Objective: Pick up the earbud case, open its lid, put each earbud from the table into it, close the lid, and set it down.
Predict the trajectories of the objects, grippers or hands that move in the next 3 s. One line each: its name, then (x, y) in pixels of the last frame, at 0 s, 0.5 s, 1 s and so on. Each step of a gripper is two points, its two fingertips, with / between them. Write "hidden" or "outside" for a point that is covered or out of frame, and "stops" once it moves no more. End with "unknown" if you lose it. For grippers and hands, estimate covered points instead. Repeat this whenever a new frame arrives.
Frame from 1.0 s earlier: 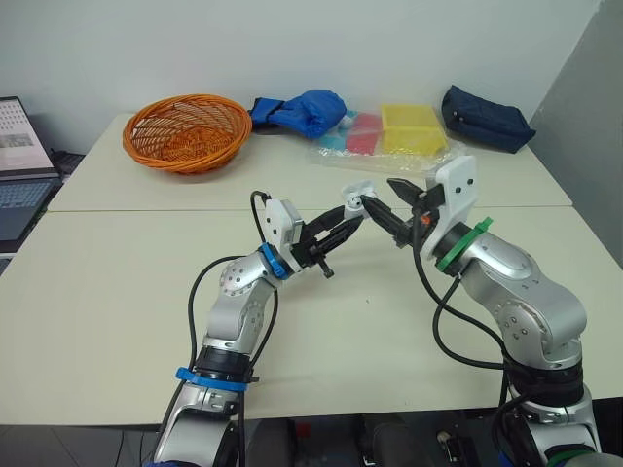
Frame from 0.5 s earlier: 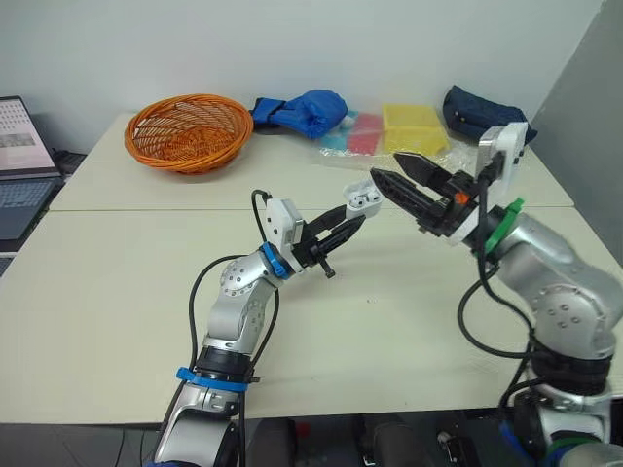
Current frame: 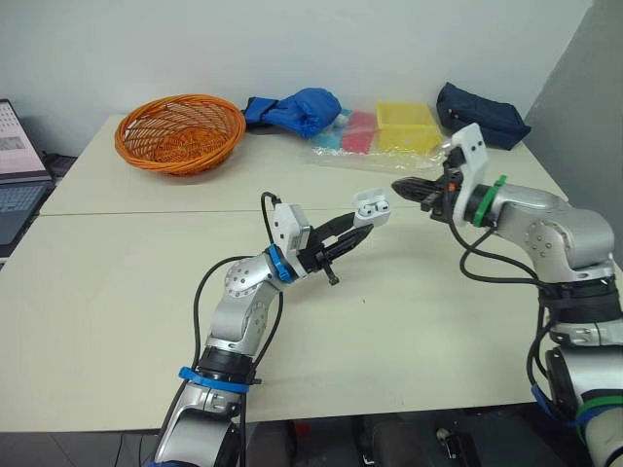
white earbud case: (371, 208) (367, 221) (354, 240) (341, 259) (326, 272) (321, 274) (329, 274)
left gripper: (365, 213)/(374, 225) (360, 220)/(369, 231) (349, 239)/(355, 247) (338, 258)/(342, 264) (327, 270)/(331, 274) (293, 264)/(301, 281) (248, 252)/(263, 289)
right gripper: (396, 182)/(391, 186) (363, 191)/(359, 195) (375, 220)/(367, 240) (388, 250)/(375, 284) (396, 264)/(380, 307) (401, 256)/(385, 299) (407, 254)/(393, 298)

